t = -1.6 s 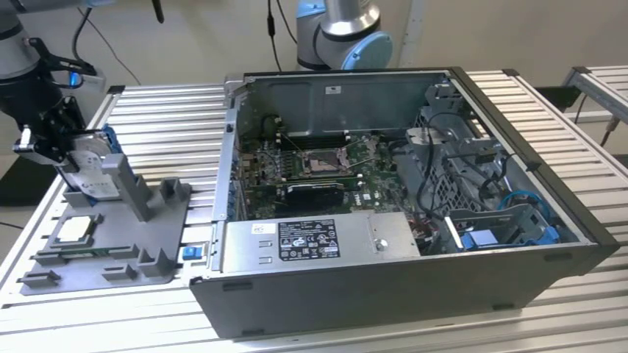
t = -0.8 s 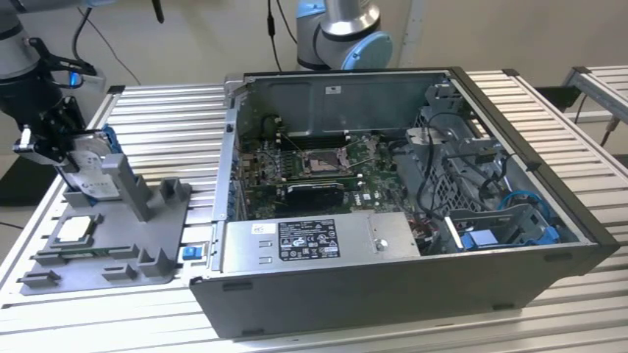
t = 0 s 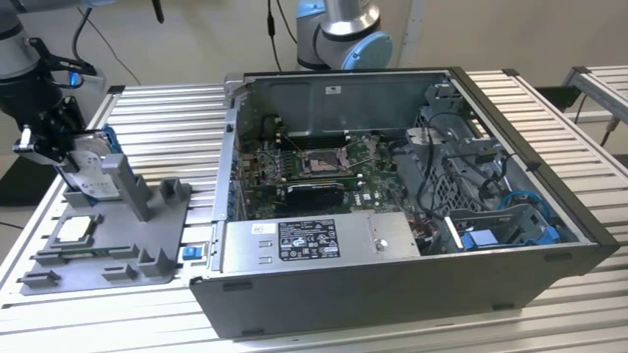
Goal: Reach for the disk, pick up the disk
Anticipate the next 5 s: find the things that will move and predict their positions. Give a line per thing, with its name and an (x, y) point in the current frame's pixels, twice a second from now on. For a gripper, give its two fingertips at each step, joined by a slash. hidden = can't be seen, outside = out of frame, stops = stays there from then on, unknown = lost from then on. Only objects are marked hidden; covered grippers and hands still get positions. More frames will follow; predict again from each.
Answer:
hard disk in blue caddy: (95, 167) (95, 166) (94, 164) (93, 163) (92, 162) (91, 160) (89, 158) (88, 155) (86, 153) (84, 151) (83, 148)
gripper: (81, 172)/(81, 172) (81, 172)/(81, 172) (81, 171)/(81, 171) (80, 169)/(80, 169) (78, 167)/(78, 167) (77, 164)/(77, 164) (75, 163)/(75, 163) (74, 161)/(74, 161) (72, 158)/(72, 158) (70, 156)/(70, 156) (69, 154)/(69, 154)

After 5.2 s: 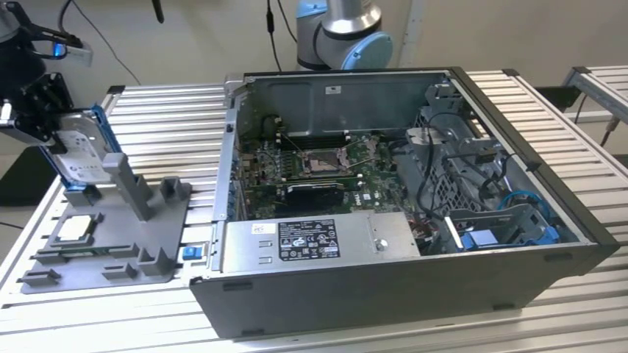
hard disk in blue caddy: (82, 147) (81, 145) (79, 142) (77, 140) (76, 138) (74, 134) (72, 131) (70, 127) (67, 124) (65, 120) (63, 116)
gripper: (68, 153)/(68, 153) (67, 151)/(67, 151) (66, 149)/(66, 149) (64, 147)/(64, 147) (62, 144)/(62, 144) (60, 141)/(60, 141) (57, 138)/(57, 138) (54, 134)/(54, 134) (52, 130)/(52, 130) (50, 127)/(50, 127) (48, 124)/(48, 124)

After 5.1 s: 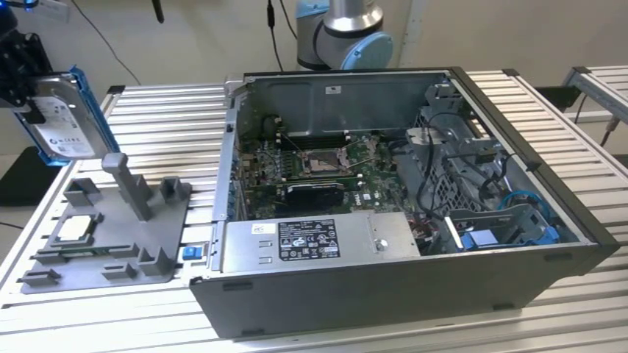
hard disk in blue caddy: (63, 116) (61, 112) (58, 109) (56, 105) (53, 101) (51, 97) (48, 91) (44, 85) (40, 78) (36, 72) (31, 62)
gripper: (47, 124)/(47, 124) (44, 120)/(44, 120) (41, 115)/(41, 115) (38, 112)/(38, 112) (36, 108)/(36, 108) (33, 105)/(33, 105) (29, 99)/(29, 99) (25, 93)/(25, 93) (22, 88)/(22, 88) (21, 83)/(21, 83) (13, 72)/(13, 72)

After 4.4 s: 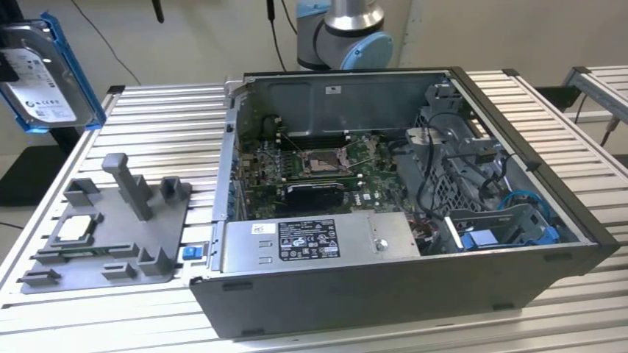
hard disk in blue caddy: (37, 74) (32, 64) (27, 55) (22, 45) (17, 36) (12, 29) (8, 22) (4, 15) stops
gripper: (22, 85)/(22, 85) (15, 74)/(15, 74) (5, 60)/(5, 60) outside outside outside outside outside stops

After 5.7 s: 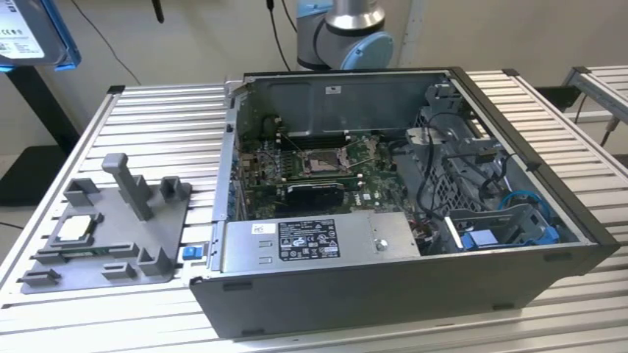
hard disk in blue caddy: (11, 12) (18, 11) (25, 11) (32, 11) (40, 11) (49, 11) (58, 10) (66, 10) (75, 10) (82, 9) (93, 9)
gripper: outside outside outside outside (9, 4)/(9, 4) (19, 4)/(19, 4) (29, 4)/(29, 4) (39, 3)/(39, 3) (48, 3)/(48, 3) (58, 3)/(58, 3) (69, 2)/(69, 2)

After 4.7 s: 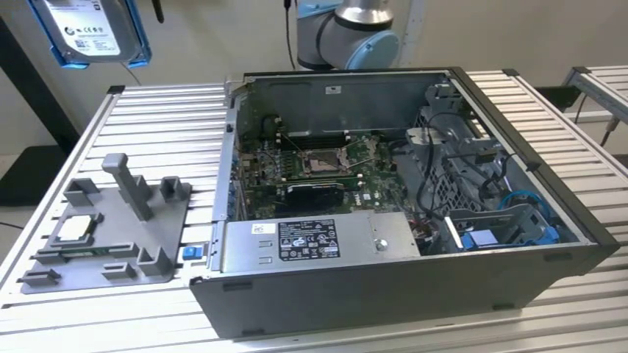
hard disk in blue caddy: (85, 9) (99, 8) (112, 8) (124, 8) (136, 8) (149, 7) (163, 6) (178, 6) (193, 5) (208, 4) (217, 4)
gripper: (62, 3)/(62, 3) (75, 2)/(75, 2) (88, 2)/(88, 2) (103, 1)/(103, 1) (116, 1)/(116, 1) (130, 0)/(130, 0) outside outside outside outside outside

